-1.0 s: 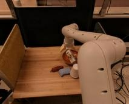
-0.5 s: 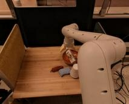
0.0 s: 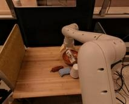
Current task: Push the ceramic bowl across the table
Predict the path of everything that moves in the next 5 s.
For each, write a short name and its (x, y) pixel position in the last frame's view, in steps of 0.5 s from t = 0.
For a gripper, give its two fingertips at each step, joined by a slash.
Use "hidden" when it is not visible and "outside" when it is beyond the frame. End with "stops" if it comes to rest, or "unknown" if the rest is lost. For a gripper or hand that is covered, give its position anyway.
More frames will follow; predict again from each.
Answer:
robot's right gripper: (62, 53)/(73, 51) (62, 53)/(73, 51) (64, 53)/(70, 52) (68, 51)/(69, 51) (73, 42)/(74, 42) (82, 40)/(82, 40) (85, 42)/(86, 42) (84, 46)/(84, 46) (84, 51)/(85, 51) (84, 54)/(85, 54) (84, 54)/(85, 54)

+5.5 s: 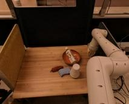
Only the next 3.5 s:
brown ceramic bowl: (71, 57) (71, 57) (71, 57) (71, 57) (71, 57) (66, 57) (65, 55) (65, 52)
small white labeled bottle: (71, 56) (71, 56) (71, 56) (71, 56) (71, 56) (66, 55) (65, 54) (66, 50)
robot's right gripper: (88, 57)/(89, 57) (84, 56)/(85, 56) (83, 58)/(83, 58) (84, 61)/(85, 61) (83, 62)/(84, 62) (77, 61)/(78, 61) (73, 64)/(74, 64) (69, 63)/(69, 63)

